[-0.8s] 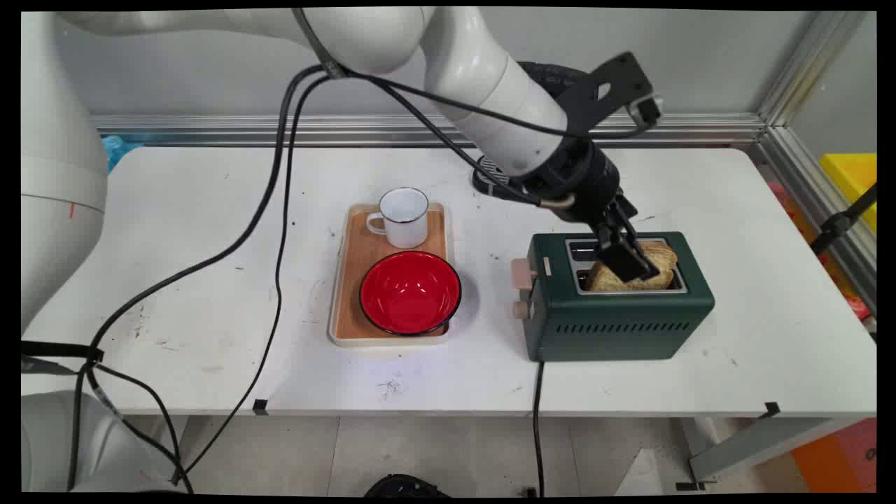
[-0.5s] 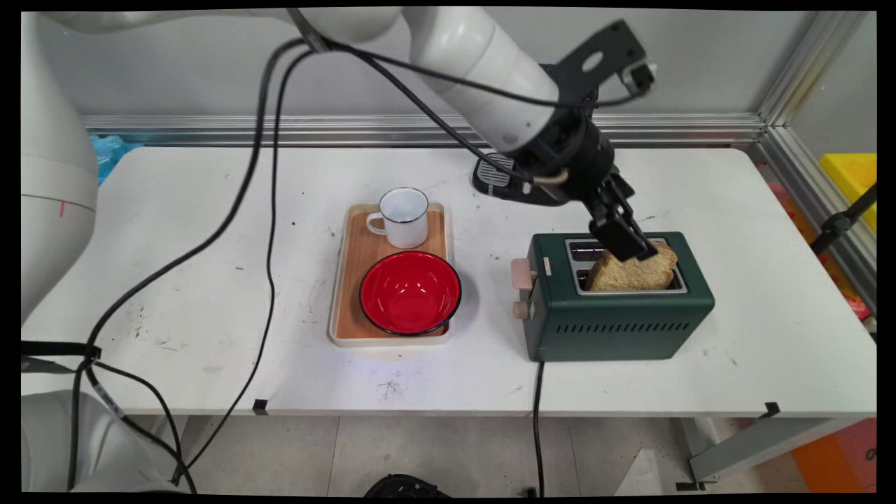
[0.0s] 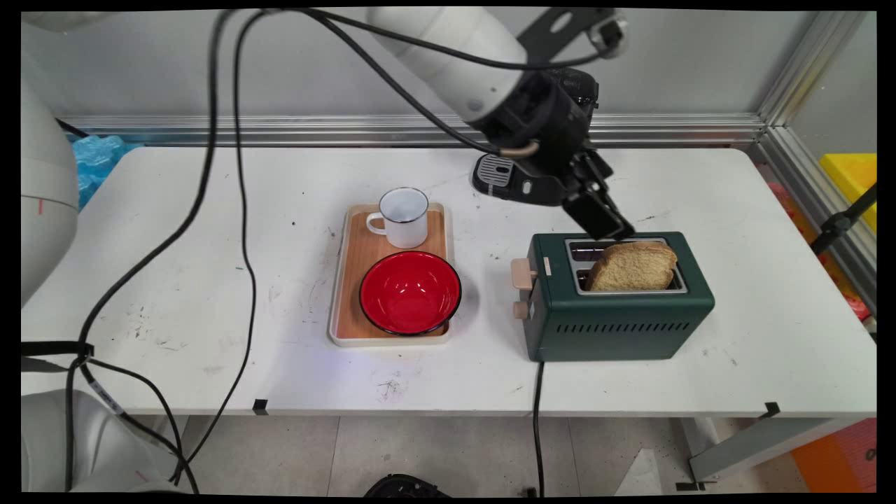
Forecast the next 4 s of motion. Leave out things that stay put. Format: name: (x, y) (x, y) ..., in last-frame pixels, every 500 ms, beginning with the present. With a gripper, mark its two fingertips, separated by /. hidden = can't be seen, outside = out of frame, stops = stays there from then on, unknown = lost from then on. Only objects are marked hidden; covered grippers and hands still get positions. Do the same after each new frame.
beige toaster lever: (521, 273) (521, 273) (521, 273) (521, 273) (521, 273) (522, 274) (521, 277) (520, 285) (519, 291)
robot gripper: (612, 237)/(631, 230) (541, 243)/(562, 239) (501, 249)/(522, 248) (508, 250)/(519, 246) (508, 269)/(518, 265) (513, 273)/(523, 269) (517, 275)/(527, 271) (517, 281)/(527, 277) (516, 289)/(526, 284)

